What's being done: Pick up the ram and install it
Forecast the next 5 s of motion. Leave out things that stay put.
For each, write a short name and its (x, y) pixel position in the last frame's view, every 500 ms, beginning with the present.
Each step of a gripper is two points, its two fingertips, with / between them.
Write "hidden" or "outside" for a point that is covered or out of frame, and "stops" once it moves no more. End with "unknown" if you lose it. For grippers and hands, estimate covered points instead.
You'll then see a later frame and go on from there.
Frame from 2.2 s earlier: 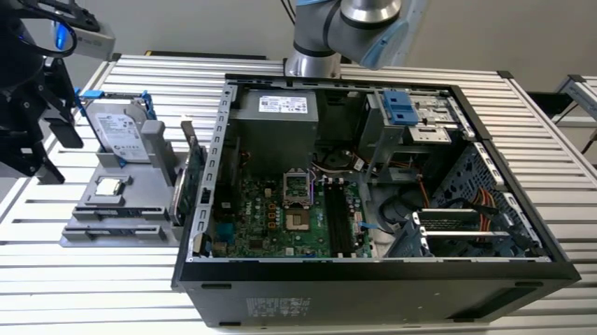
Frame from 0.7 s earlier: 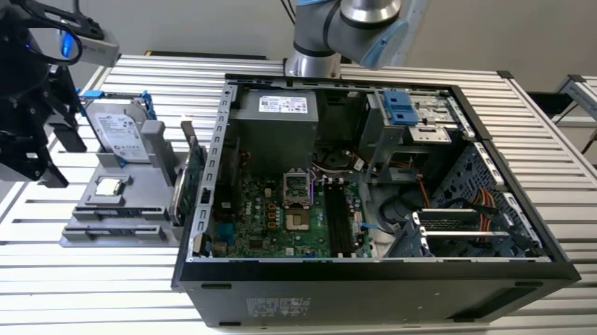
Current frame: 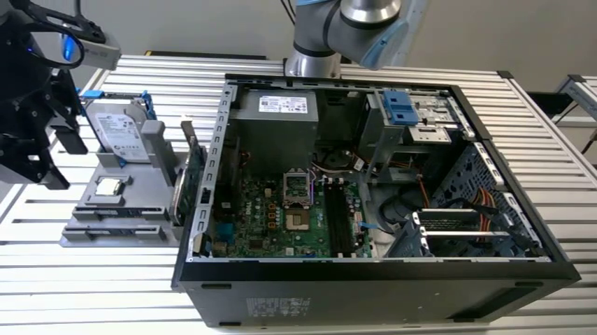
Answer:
gripper: (80, 137)/(51, 193) (81, 139)/(52, 195) (82, 140)/(53, 196) (83, 142)/(54, 197) (84, 143)/(55, 199) (85, 145)/(56, 200) (85, 146)/(57, 201) (86, 148)/(58, 203) (87, 150)/(59, 205) stops

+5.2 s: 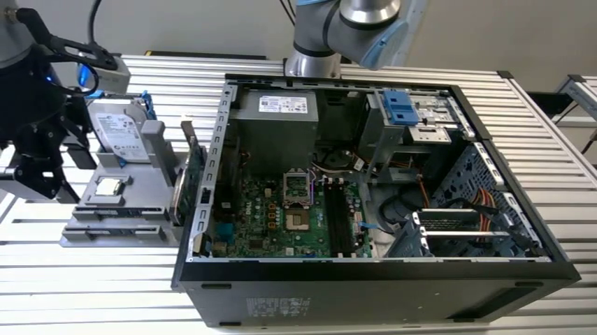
gripper: (90, 153)/(62, 208) (91, 154)/(63, 208) (92, 155)/(65, 209) (94, 154)/(68, 207) (97, 153)/(72, 205) (98, 154)/(73, 206) (99, 156)/(75, 207) (101, 158)/(76, 209) (102, 160)/(78, 211) stops

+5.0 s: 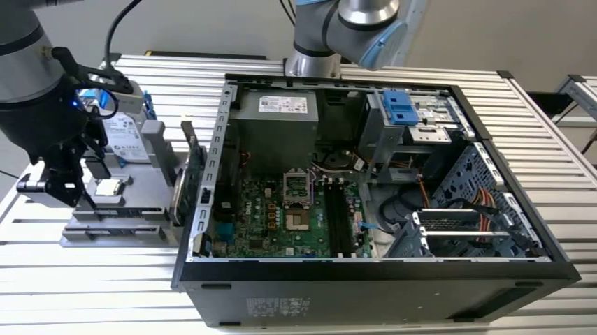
gripper: (104, 164)/(81, 215) (105, 165)/(82, 216) (105, 167)/(82, 217) (106, 168)/(83, 219) (106, 170)/(83, 221) (106, 172)/(83, 223) (106, 174)/(83, 225) (106, 176)/(84, 227) (107, 177)/(84, 229) stops

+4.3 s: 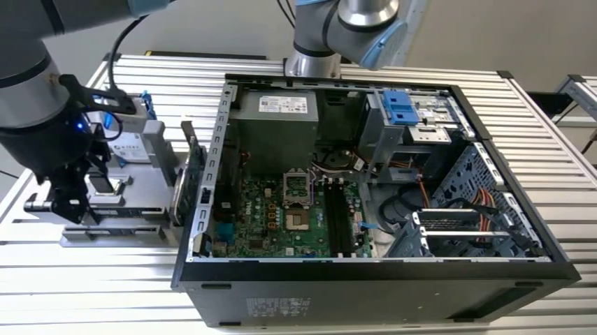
gripper: (107, 178)/(85, 230) (108, 180)/(86, 231) (109, 182)/(87, 233) (110, 183)/(88, 234) (111, 185)/(89, 236) (112, 186)/(90, 237) (113, 188)/(91, 238) (113, 189)/(92, 240) stops

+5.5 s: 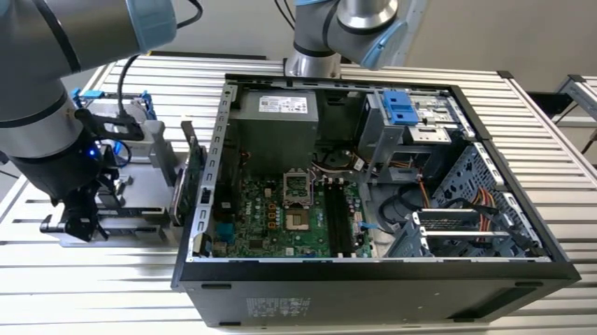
gripper: (115, 195)/(94, 246) (115, 197)/(95, 248) (117, 199)/(96, 249) (118, 201)/(97, 251) (119, 202)/(98, 252) (119, 203)/(100, 253) stops

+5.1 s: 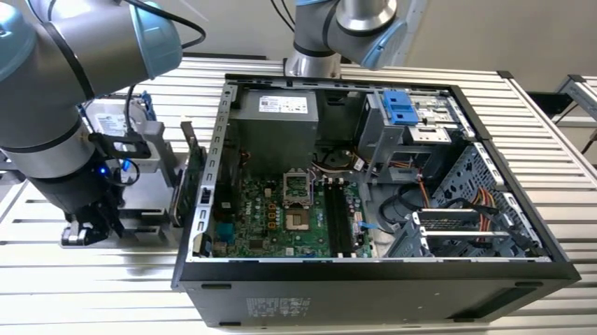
gripper: (122, 207)/(103, 256) (122, 207)/(103, 256) (122, 207)/(103, 256) (116, 234)/(116, 234) (116, 234)/(116, 234) (116, 234)/(116, 234) (116, 234)/(116, 234) (115, 233)/(115, 233) stops

